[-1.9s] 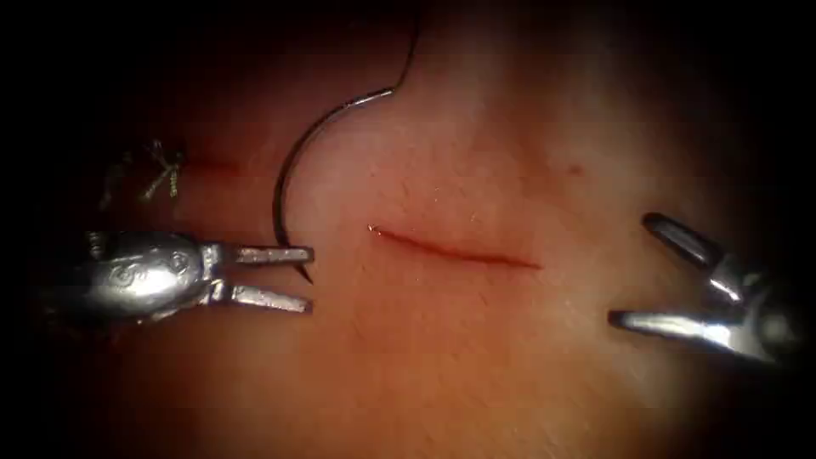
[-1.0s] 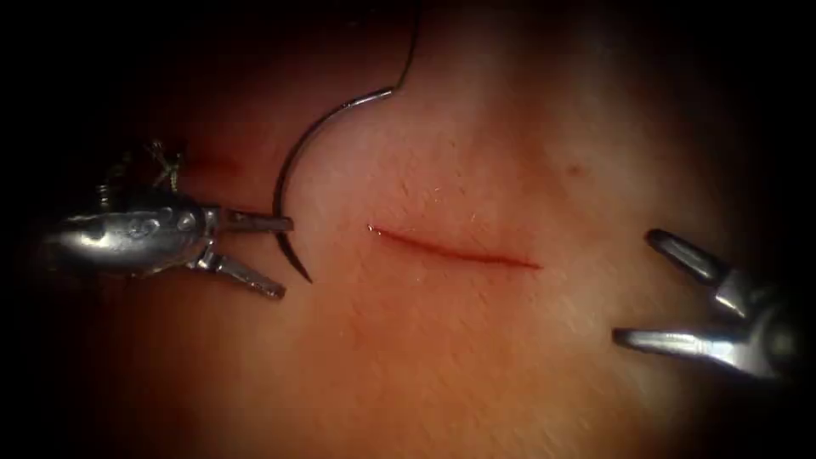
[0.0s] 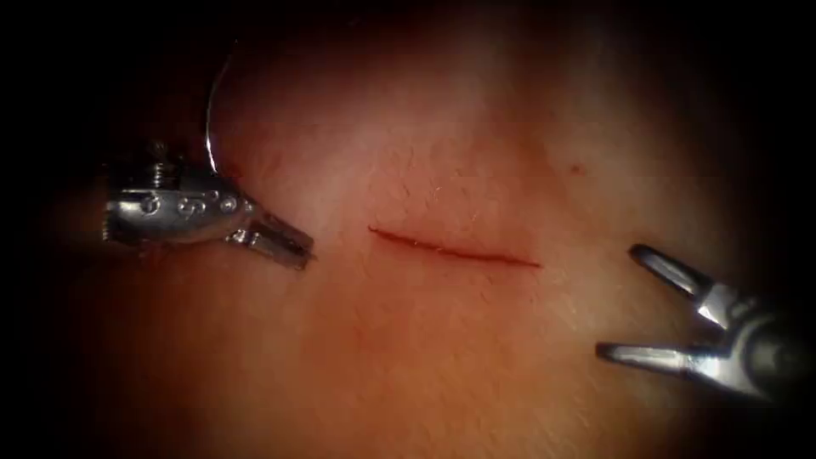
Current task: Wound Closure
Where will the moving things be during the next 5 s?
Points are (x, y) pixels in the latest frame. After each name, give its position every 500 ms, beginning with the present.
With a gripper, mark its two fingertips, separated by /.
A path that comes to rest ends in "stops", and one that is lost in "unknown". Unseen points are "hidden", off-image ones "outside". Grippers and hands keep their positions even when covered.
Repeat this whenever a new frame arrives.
curved suture needle: (221, 173) (278, 216) (335, 258) (383, 289) (392, 300) (422, 284) (482, 229) (493, 194) (472, 173) (466, 164) (472, 168)
green suture thread: (247, 20) (290, 38) (332, 57) (374, 64) (362, 70) (380, 62) (445, 33) (471, 16) (473, 6) (463, 4) (482, 8)
left gripper: (312, 242)/(305, 265) (376, 299)/(367, 323) (440, 355)/(429, 381) (485, 395)/(471, 420) (490, 403)/(475, 429) (487, 381)/(461, 436) (471, 312)/(419, 438) (475, 254)/(427, 406) (492, 204)/(469, 352) (511, 249)/(505, 308) (513, 261)/(505, 309)
right gripper: (631, 250)/(597, 351) (576, 199)/(549, 298) (522, 148)/(501, 244) (424, 138)/(407, 228) (377, 165)/(365, 223) (376, 161)/(367, 195) (444, 110)/(434, 134) (464, 86)/(454, 102) (450, 82)/(442, 91) (442, 72)/(435, 80) (458, 79)/(439, 97)

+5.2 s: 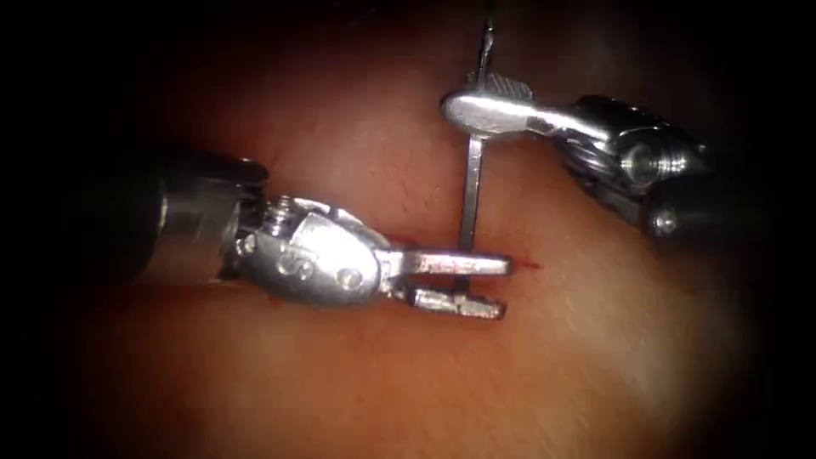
curved suture needle: (474, 170) (486, 214) (476, 216) (467, 218) (459, 220) (461, 224) (462, 228) (463, 231) (473, 228) (495, 201) (519, 133)
green suture thread: (491, 10) (528, 36) (518, 38) (509, 39) (502, 41) (506, 39) (509, 38) (511, 40) (524, 38) (550, 27) (558, 3)
left gripper: (513, 265)/(504, 311) (511, 316)/(496, 357) (505, 320)/(491, 358) (499, 324)/(485, 359) (494, 328)/(481, 360) (496, 332)/(484, 362) (497, 335)/(486, 364) (497, 339)/(485, 366) (489, 317)/(467, 375) (440, 265)/(401, 388) (426, 309)/(425, 325)
right gripper: (465, 83)/(441, 105) (491, 121)/(473, 159) (489, 126)/(470, 164) (486, 130)/(468, 169) (481, 135)/(462, 175) (465, 141)/(448, 180) (451, 150)/(435, 187) (440, 171)/(431, 195) (452, 163)/(445, 185) (479, 128)/(473, 146) (504, 56)/(494, 78)

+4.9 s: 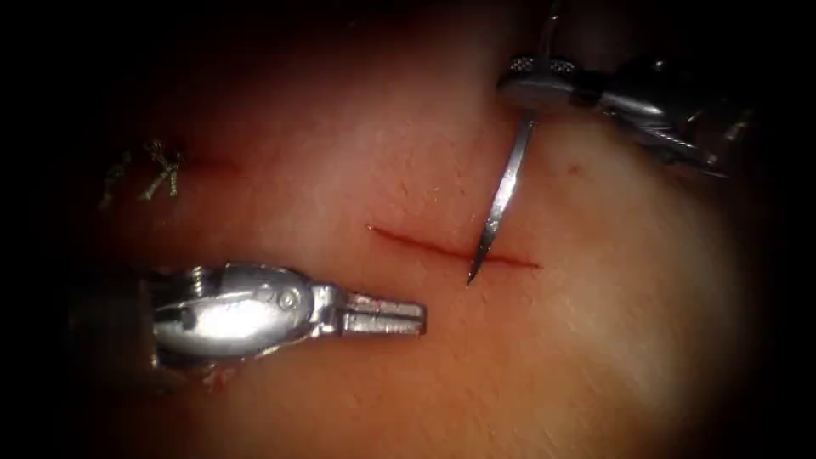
curved suture needle: (523, 143) (502, 93) (492, 98) (484, 112) (479, 120) (465, 141) (444, 185) (444, 196) (441, 212) (451, 202) (460, 191)
green suture thread: (558, 3) hidden (451, 15) (441, 27) (425, 43) (382, 71) (287, 126) (310, 133) (323, 135) (392, 101) (453, 69)
right gripper: (509, 65)/(498, 87) (483, 20)/(477, 42) (471, 19)/(461, 44) (459, 34)/(451, 64) (451, 46)/(443, 80) (433, 76)/(424, 110) (411, 135)/(403, 172) (416, 144)/(403, 184) (416, 159)/(399, 200) (438, 137)/(418, 174) (457, 115)/(435, 147)

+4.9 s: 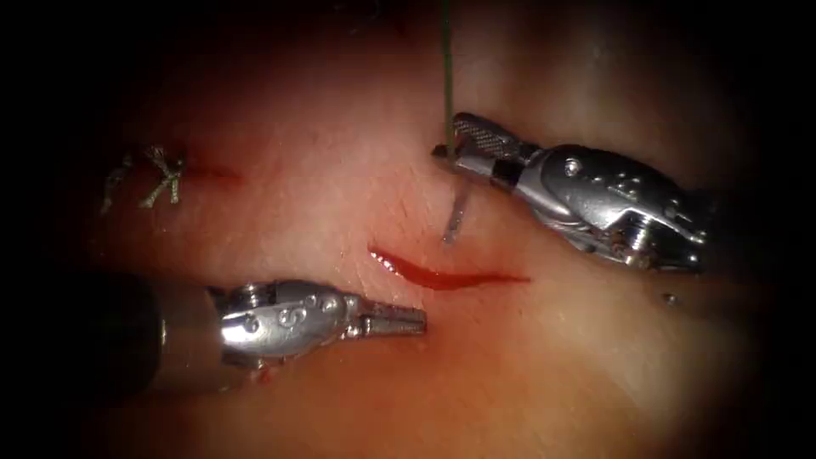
curved suture needle: (459, 194) (464, 181) (464, 170) (458, 166) (455, 170) (444, 178) (437, 184) (431, 191) (423, 220) (429, 228) (446, 216)
green suture thread: (447, 74) (471, 48) (470, 26) (461, 18) (459, 21) (445, 24) (438, 27) (429, 28) (416, 44) (408, 50) (463, 46)
left gripper: (426, 315)/(425, 329) (423, 312)/(422, 326) (420, 313)/(420, 327) (417, 314)/(417, 329) (416, 315)/(415, 329) (413, 314)/(411, 329) (410, 313)/(409, 327) (408, 311)/(407, 325) (408, 310)/(407, 325) stops
right gripper: (455, 120)/(432, 153) (461, 99)/(442, 125) (453, 88)/(439, 107) (440, 97)/(430, 107) (435, 107)/(427, 117) (420, 118)/(414, 126) (412, 130)/(406, 137) (405, 154)/(400, 161) (395, 200)/(390, 208) (409, 199)/(402, 227) (446, 179)/(438, 216)

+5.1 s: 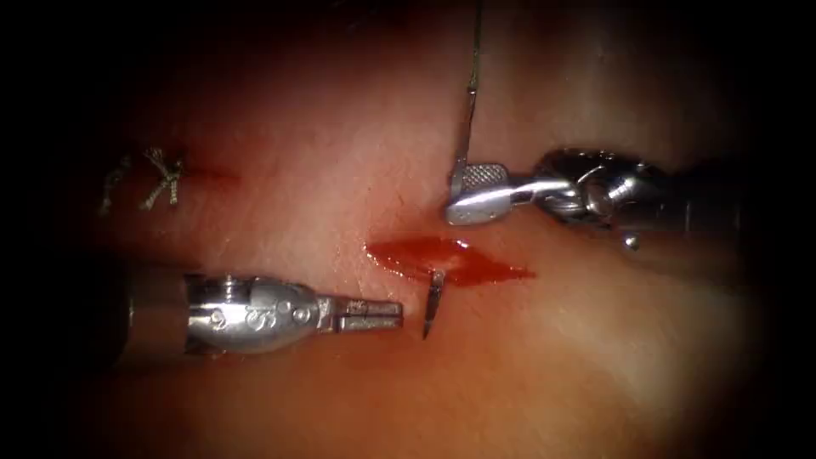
curved suture needle: (450, 213) (451, 200) (452, 187) (447, 198) (436, 254) (444, 264) (441, 260) (435, 296) (425, 380) (421, 296) (428, 116)
green suture thread: (477, 45) (479, 38) (481, 32) (471, 39) (441, 71) (467, 74) (469, 74) (463, 101) (460, 134) (455, 115) (435, 99)
left gripper: (403, 307)/(402, 323) (402, 307)/(401, 323) (401, 307)/(401, 323) (400, 308)/(400, 323) (402, 308)/(401, 330) (426, 306)/(418, 357) (434, 295)/(426, 366) (432, 334)/(426, 379) (423, 417)/(417, 429) (430, 348)/(423, 389) (453, 144)/(456, 190)
right gripper: (454, 175)/(446, 213) (449, 138)/(440, 166) (443, 102)/(434, 120) (430, 105)/(421, 117) (414, 175)/(407, 189) (455, 158)/(445, 201) (468, 154)/(457, 197) (469, 152)/(457, 197) (479, 151)/(468, 195) (514, 164)/(501, 209) (502, 220)/(498, 256)

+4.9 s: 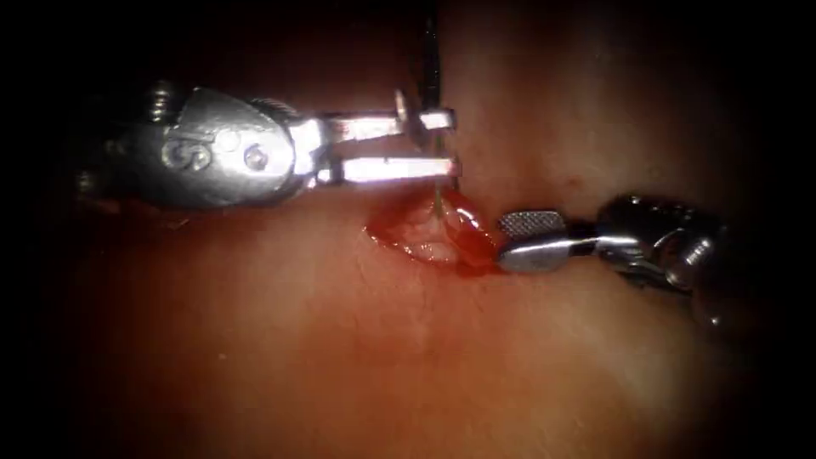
curved suture needle: (428, 97) (427, 194) (432, 256) (446, 266) (460, 271) (485, 263) (502, 231) (507, 212) (509, 207) (507, 195) (496, 195)
green suture thread: (436, 96) (432, 112) (434, 135) (444, 171) (449, 181) (451, 181) (452, 176) (456, 167) (455, 163) stops
left gripper: (454, 119)/(458, 167) (448, 246)/(449, 284) (451, 328)/(450, 360) (467, 343)/(465, 373) (469, 342)/(466, 386) (432, 294)/(426, 402) (422, 293)/(419, 356) (440, 271)/(438, 285) (450, 268)/(444, 279) (442, 309)/(433, 317) (428, 336)/(419, 345)
right gripper: (500, 222)/(496, 259) (511, 213)/(506, 244) (502, 211)/(495, 240) (464, 220)/(452, 252) (437, 226)/(426, 253) (460, 203)/(453, 222) (484, 155)/(478, 173) (494, 126)/(487, 148) (495, 119)/(488, 142) (493, 107)/(484, 130) (480, 105)/(469, 126)

